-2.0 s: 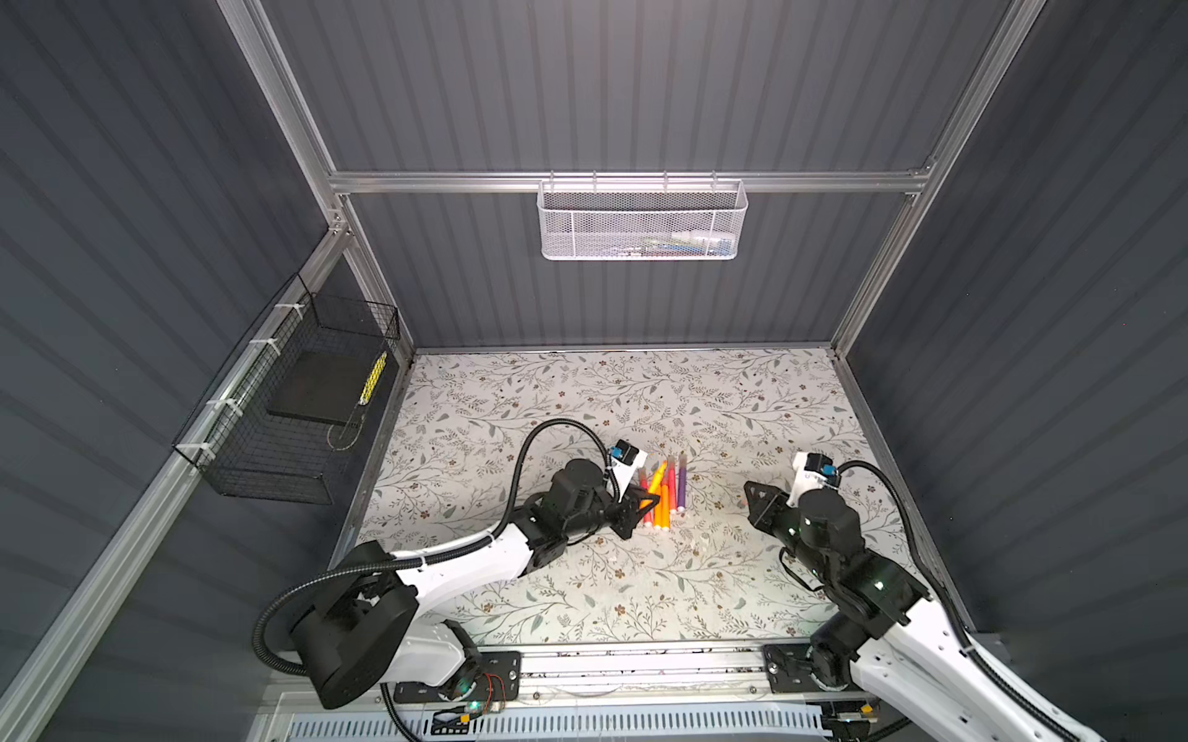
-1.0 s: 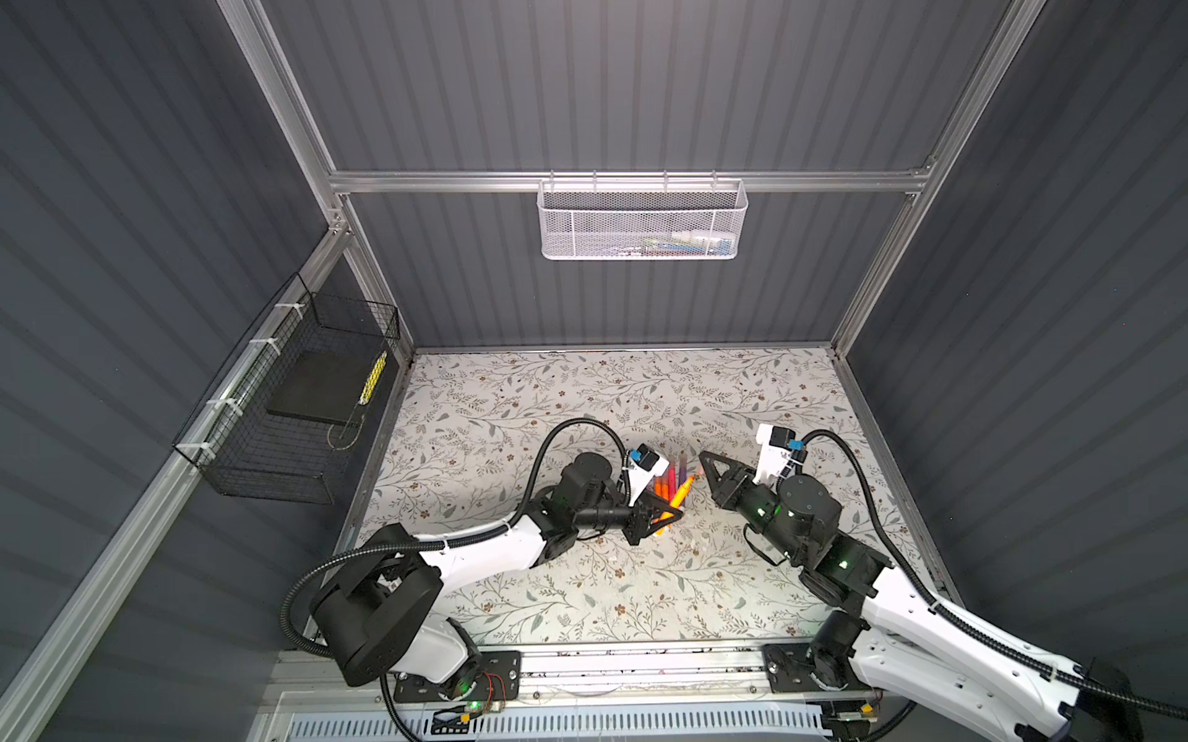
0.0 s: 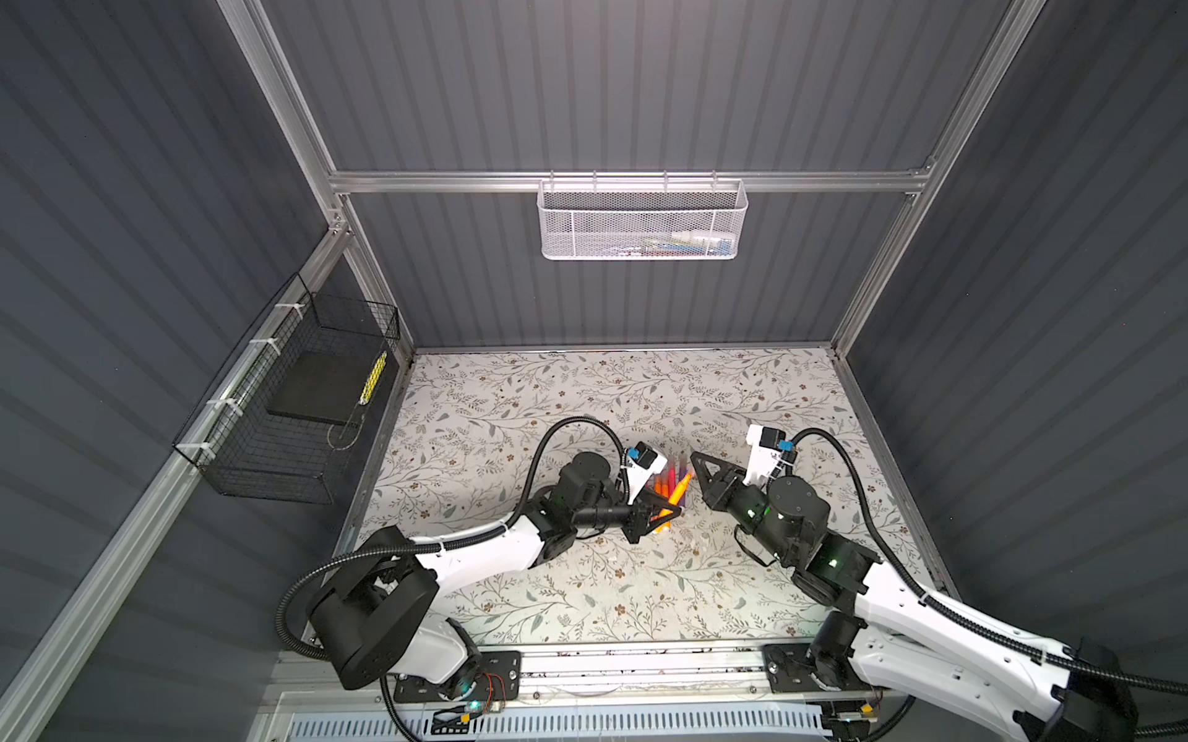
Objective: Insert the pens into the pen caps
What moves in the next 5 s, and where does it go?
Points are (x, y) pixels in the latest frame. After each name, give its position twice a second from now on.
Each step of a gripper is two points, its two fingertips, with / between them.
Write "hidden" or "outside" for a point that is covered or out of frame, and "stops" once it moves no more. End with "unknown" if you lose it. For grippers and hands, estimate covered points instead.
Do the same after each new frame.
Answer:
translucent pen cap: (694, 466) (693, 466) (691, 466) (687, 469) (684, 474) (679, 468) (676, 462) (672, 463) (668, 464) (669, 465) (667, 474)
robot's right gripper: (694, 454)/(697, 454) (692, 450)/(696, 450) (691, 449)/(695, 450) (687, 460)/(690, 460) (685, 468)/(687, 468) (682, 472)/(687, 472) (682, 481)/(690, 481) (680, 456)/(694, 454) (667, 453)/(680, 452) (665, 441)/(673, 441) (663, 448)/(666, 447)

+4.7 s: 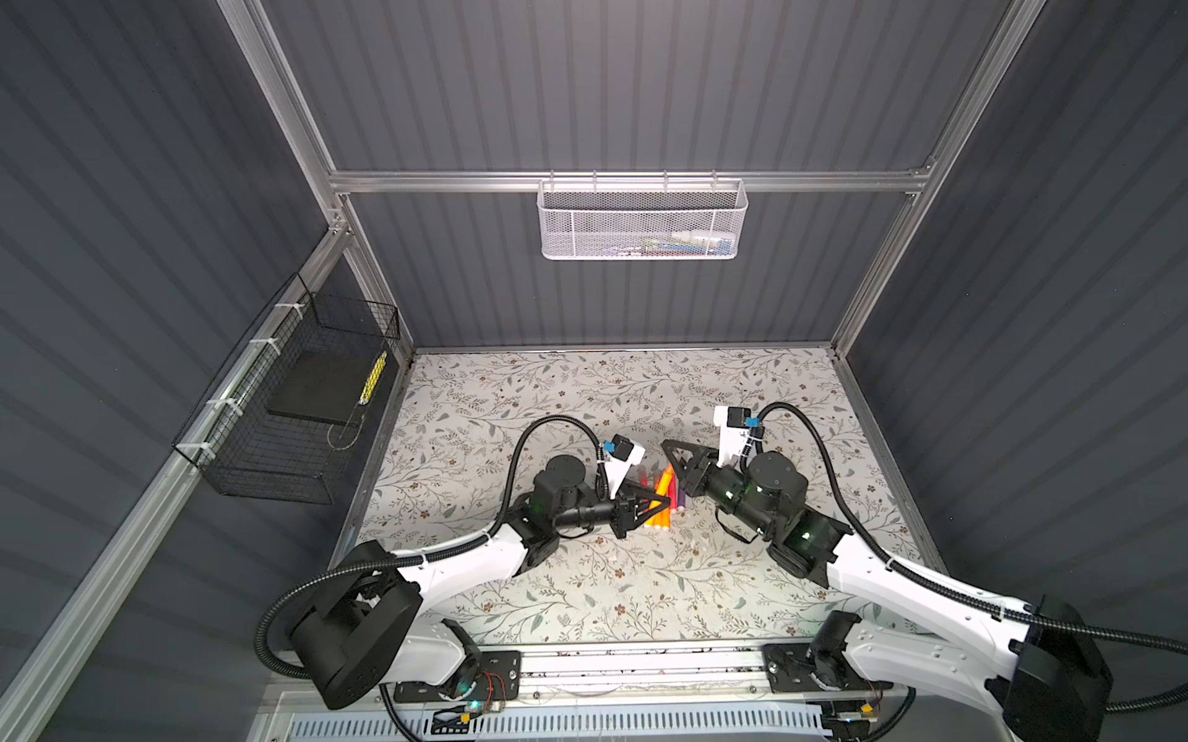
orange highlighter pen: (659, 495) (650, 511) (642, 527) (635, 536) (633, 510) (607, 491) (610, 488) (627, 495) stops
translucent pen cap: (670, 466) (663, 482) (657, 497) (651, 506) (650, 477) hidden hidden hidden hidden (635, 473) (635, 473)
robot's left gripper: (666, 498)/(669, 502) (667, 511)/(669, 515) (648, 532)/(652, 535) (641, 537)/(645, 541) (620, 480)/(624, 482) (600, 491)/(605, 491) (608, 492)/(614, 491) (625, 496)/(633, 496) (617, 498)/(639, 498) (571, 468)/(613, 470) (434, 471)/(477, 453)
robot's right gripper: (664, 443)/(667, 443) (663, 462)/(666, 461) (653, 485)/(656, 485) (645, 492)/(648, 492) (657, 503)/(676, 501) (743, 453)/(788, 468) (737, 433)/(790, 435) (788, 440)/(841, 453) (800, 445)/(850, 459) (789, 438)/(836, 448) (788, 436)/(834, 445)

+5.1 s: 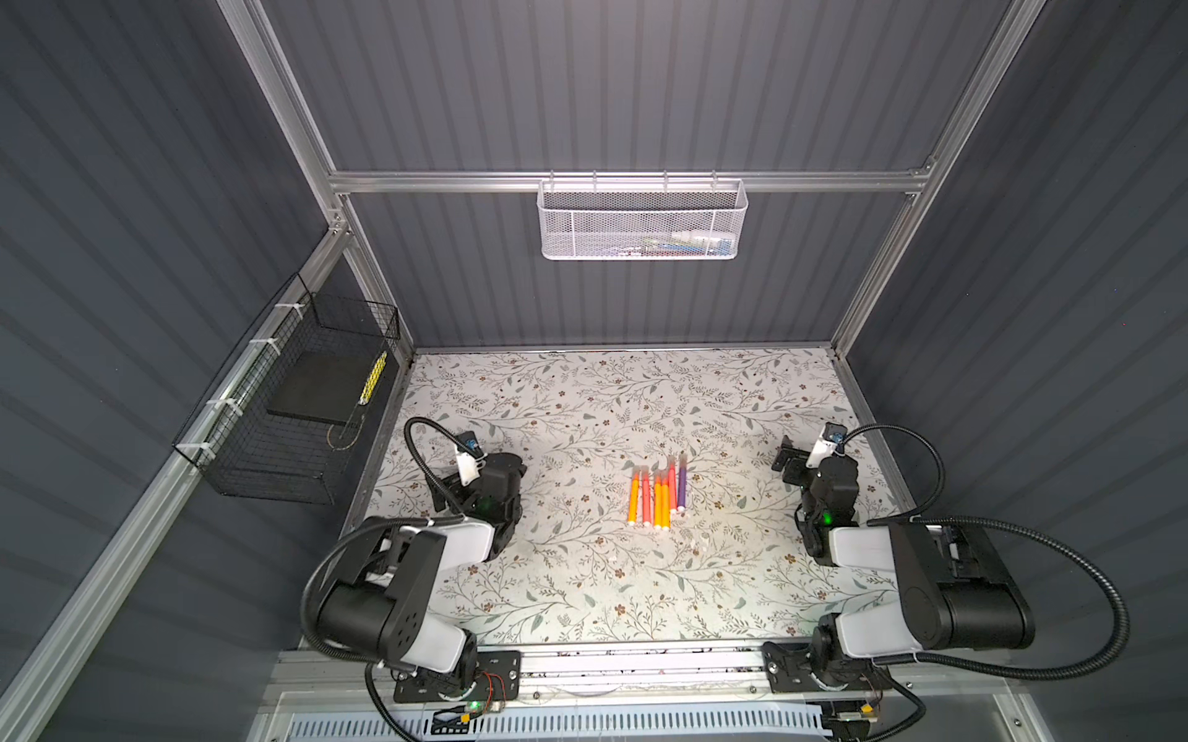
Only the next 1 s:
robot's left gripper: (429, 477)/(470, 459) (444, 459)/(488, 450) (448, 458)/(492, 450)

